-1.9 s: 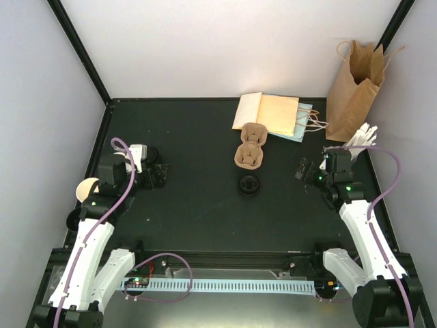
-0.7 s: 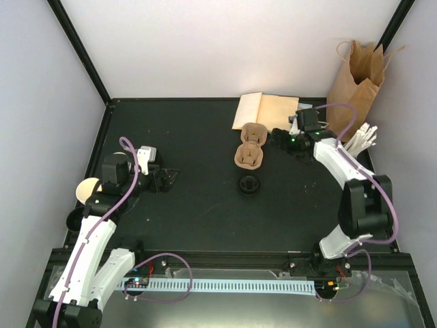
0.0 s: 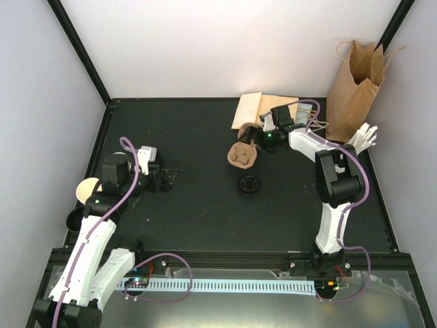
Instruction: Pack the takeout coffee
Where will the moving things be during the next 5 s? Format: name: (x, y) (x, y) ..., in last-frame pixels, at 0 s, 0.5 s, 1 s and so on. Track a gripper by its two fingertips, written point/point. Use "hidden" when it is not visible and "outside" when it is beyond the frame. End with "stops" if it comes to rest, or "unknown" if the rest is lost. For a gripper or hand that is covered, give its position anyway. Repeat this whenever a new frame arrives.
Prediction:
brown kraft paper bag: (354, 93) (354, 93) (354, 93) (354, 93) (354, 92) (319, 99) (260, 113) (210, 129) (211, 150) (206, 164) (205, 169)
right gripper: (245, 133)/(240, 141) (278, 95)/(274, 110) (318, 73)/(314, 89) (334, 70)/(330, 84) (331, 77)/(330, 85) (314, 87)/(313, 91) (284, 101)/(284, 105) (256, 117)/(257, 121) (235, 147)/(237, 151) (218, 169)/(220, 173) (215, 167)/(220, 178)

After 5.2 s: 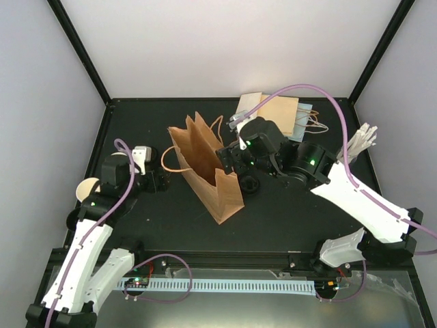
brown kraft paper bag: (206, 168) (206, 168) (203, 169) (200, 170) (196, 171) (198, 171) (198, 171) (193, 172) (183, 170) (184, 160) (186, 135)
left gripper: (173, 169)/(173, 172) (178, 175)/(178, 178) (175, 173)/(175, 176) (169, 168)/(170, 171) (164, 163)/(165, 166) (170, 171)/(171, 173) (181, 160)/(181, 164) (172, 162)/(173, 165) (161, 163)/(163, 165) (158, 158)/(160, 160) (160, 130)/(162, 132)
right gripper: (220, 156)/(226, 173) (249, 147)/(252, 167) (245, 161)/(248, 177) (232, 181)/(234, 192) (219, 200)/(221, 206) (228, 192)/(232, 205) (238, 179)/(241, 196) (244, 172)/(246, 190) (252, 166)/(253, 184) (259, 161)/(260, 178) (261, 158)/(261, 176)

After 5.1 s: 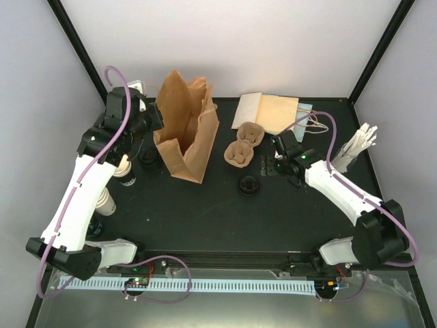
brown kraft paper bag: (186, 128) (185, 135) (183, 136) stops
brown pulp cup carrier: (244, 144) (244, 144) (244, 144) (244, 144) (245, 144) (246, 145) (253, 152) (265, 163) (273, 178) (261, 183) (250, 187)
black coffee lid: (249, 184) (249, 184) (249, 184) (249, 184) (249, 184) (249, 184) (249, 184) (249, 184) (249, 184) (238, 187) (228, 190)
left gripper: (161, 122)/(163, 124) (170, 122)/(171, 124) (164, 126)/(166, 136) (159, 135)/(161, 149) (162, 157)/(163, 162) (163, 161)/(164, 164) (165, 165)/(165, 168) (167, 169)/(167, 172) (179, 190)/(179, 193) (185, 198)/(185, 201) (192, 201)/(192, 204)
right gripper: (262, 158)/(262, 175) (261, 158)/(261, 175) (255, 152)/(255, 168) (249, 146)/(248, 162) (246, 145)/(246, 158) (250, 147)/(249, 154) (258, 154)/(258, 158) (271, 165)/(271, 169) (280, 182)/(280, 186) (271, 187)/(271, 191) (261, 190)/(262, 194)

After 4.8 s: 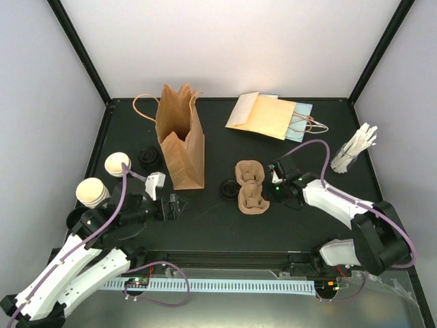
left gripper: (189, 200)/(189, 203) (199, 203)/(199, 206) stops
right gripper: (262, 190)/(263, 194) (259, 191)/(260, 195) (261, 186)/(262, 197) (257, 180)/(259, 195) (251, 183)/(255, 198) (238, 196)/(243, 209) (232, 201)/(239, 215) (233, 200)/(239, 214) stops

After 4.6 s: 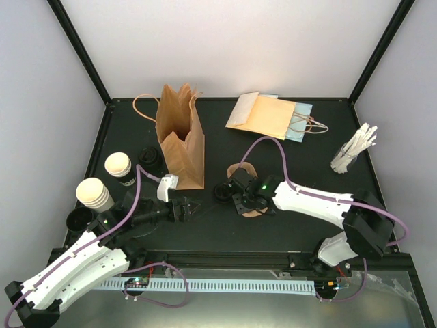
left gripper: (201, 202)/(201, 204) (201, 202)/(201, 205) (201, 203)/(201, 205) (201, 203)/(201, 206) (201, 203)/(201, 206) (202, 203)/(202, 206) (202, 204)/(202, 206) (206, 208)/(206, 210) (211, 210)/(211, 212) (215, 210)/(215, 213) (219, 211)/(219, 214)
right gripper: (235, 198)/(241, 213) (236, 198)/(242, 212) (235, 198)/(241, 213) (234, 200)/(239, 213) (237, 201)/(240, 209) (240, 199)/(242, 206) (242, 197)/(244, 204) (244, 199)/(246, 206) (244, 200)/(247, 207) (243, 198)/(245, 205) (241, 196)/(244, 203)

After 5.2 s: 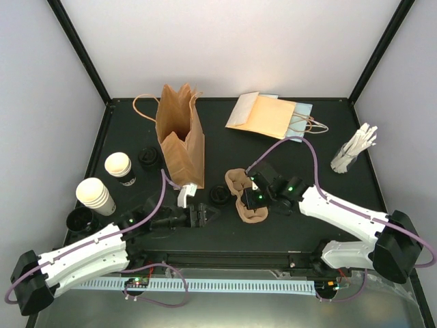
left gripper: (221, 211)/(221, 214) (229, 216)/(229, 218) (231, 216)/(231, 218) (229, 215)/(229, 217) (226, 214)/(226, 217) (223, 214)/(223, 217) (220, 214)/(220, 217) (220, 214)/(220, 217) (222, 215)/(222, 218) (225, 217)/(225, 219) (226, 217)/(226, 219)
right gripper: (242, 197)/(244, 204) (238, 198)/(242, 207) (240, 200)/(243, 209) (239, 202)/(242, 210) (238, 204)/(240, 211) (238, 203)/(240, 210) (238, 203)/(240, 210) (238, 204)/(241, 211) stops

